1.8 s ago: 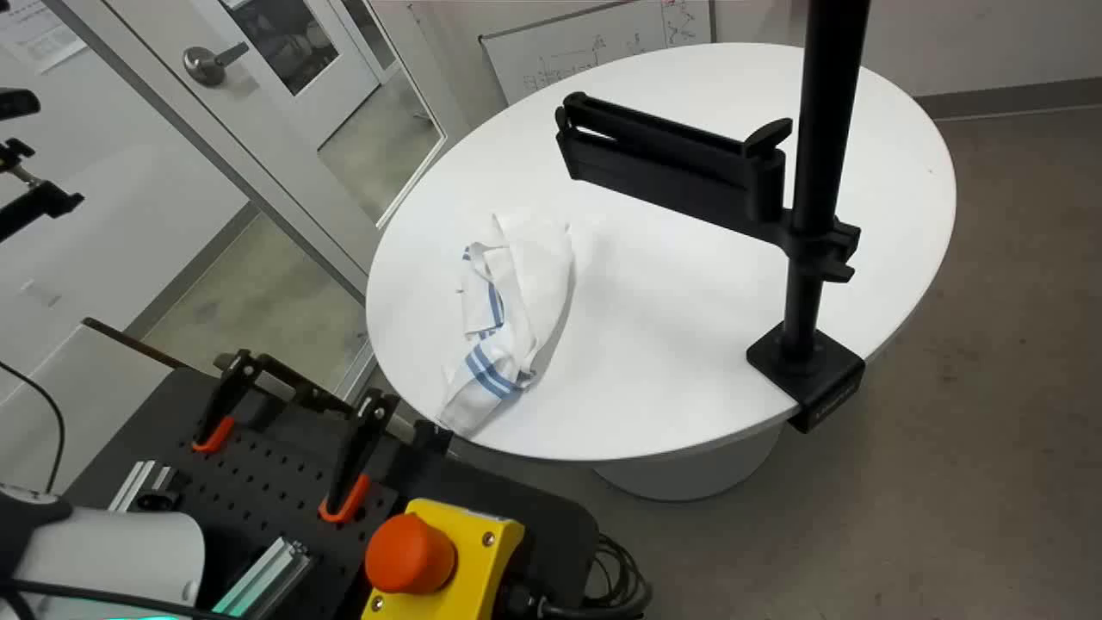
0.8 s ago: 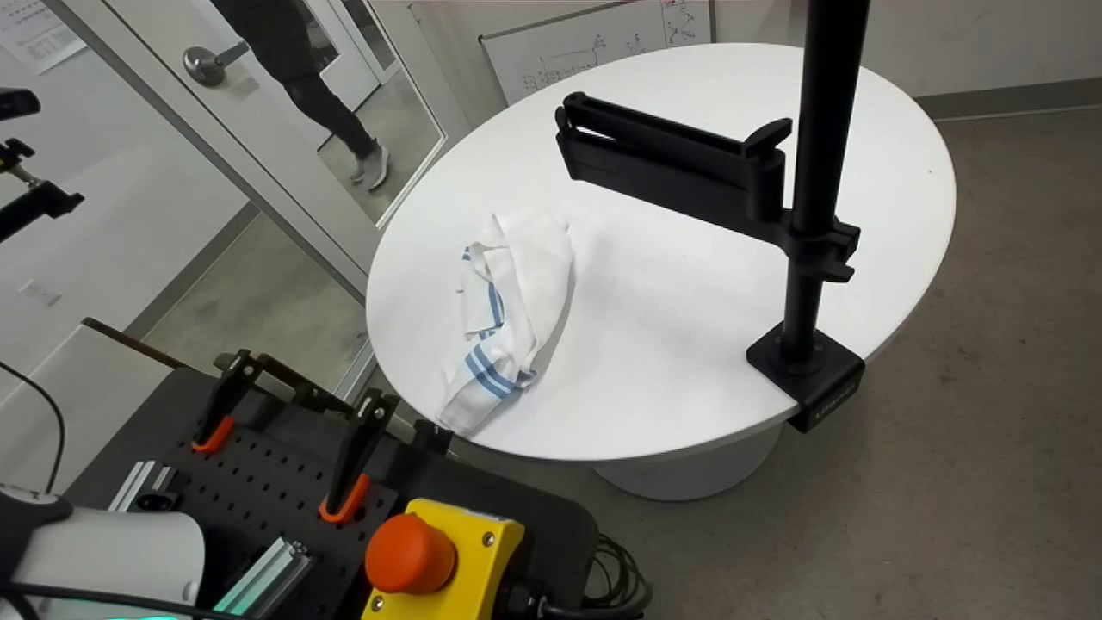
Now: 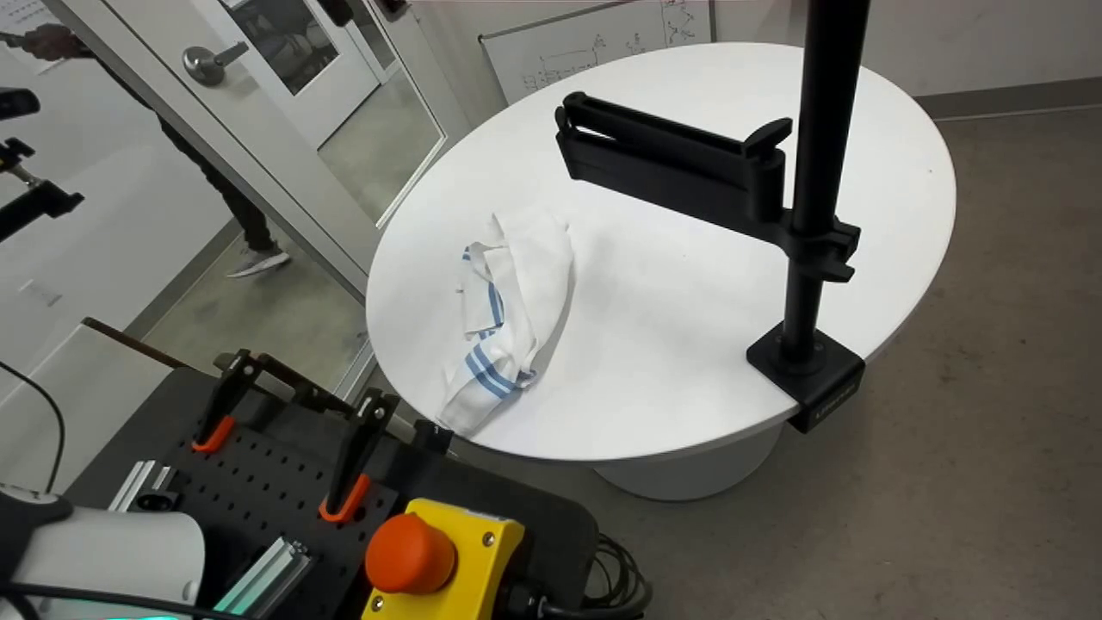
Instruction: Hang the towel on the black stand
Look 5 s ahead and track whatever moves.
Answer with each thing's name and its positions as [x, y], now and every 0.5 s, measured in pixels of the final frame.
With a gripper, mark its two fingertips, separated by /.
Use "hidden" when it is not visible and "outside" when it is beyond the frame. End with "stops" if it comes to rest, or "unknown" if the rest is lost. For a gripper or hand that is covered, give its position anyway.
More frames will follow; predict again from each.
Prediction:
gripper: [399, 16]/[350, 22] [451, 96]/[406, 105] [465, 140]/[421, 151] [467, 144]/[423, 155] [474, 177]/[428, 188] [497, 181]/[450, 199] [525, 211]/[477, 229] [537, 229]/[488, 248] [541, 233]/[493, 253] [531, 249]/[508, 258] [520, 256]/[519, 257]

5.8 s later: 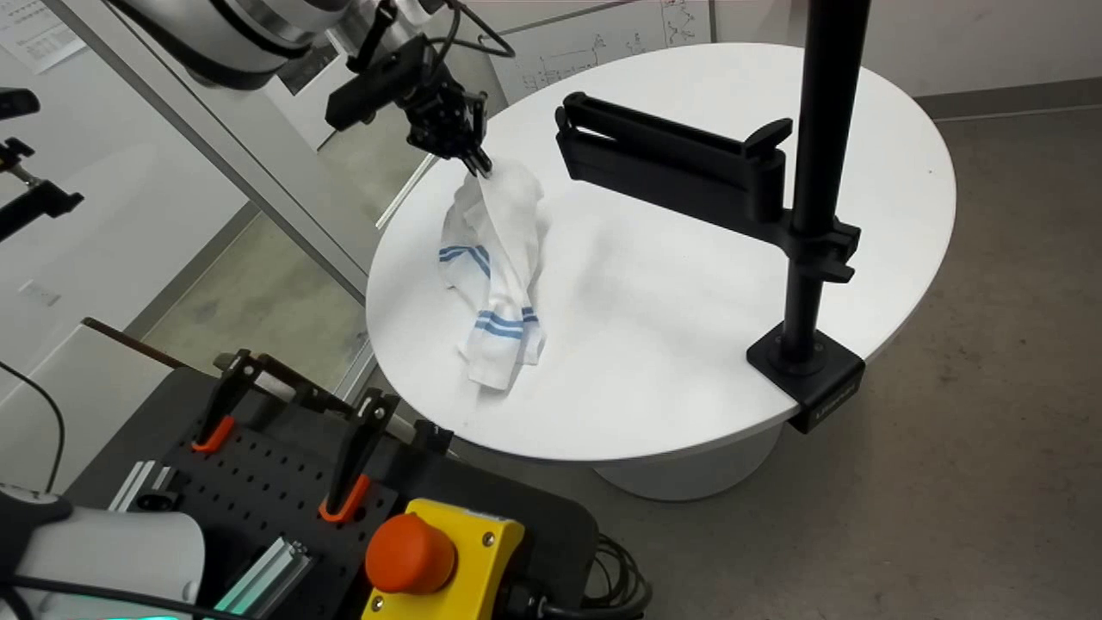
white towel with blue stripes: [494, 270] [474, 217] [460, 160] [456, 125] [459, 107] [472, 92] [525, 90] [591, 98] [625, 99] [647, 117] [654, 131]
gripper: [488, 175]/[487, 175] [440, 115]/[439, 116] [400, 62]/[398, 63] outside outside outside outside outside outside outside outside

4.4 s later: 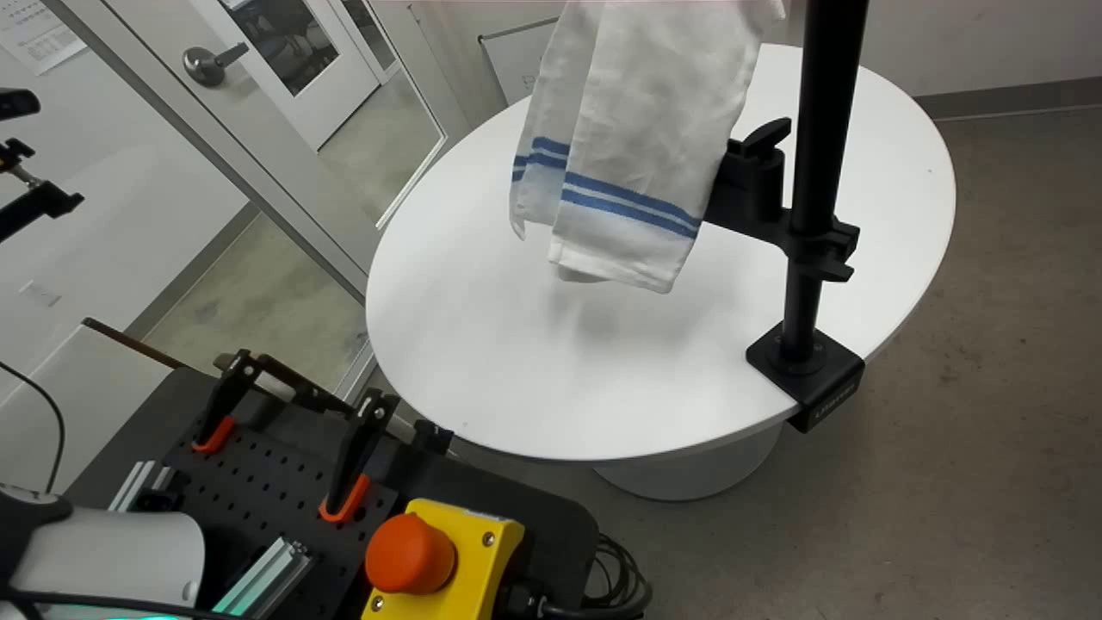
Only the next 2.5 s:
white towel with blue stripes: [646, 114] [654, 128] [650, 145] [644, 162] [641, 174] [641, 174]

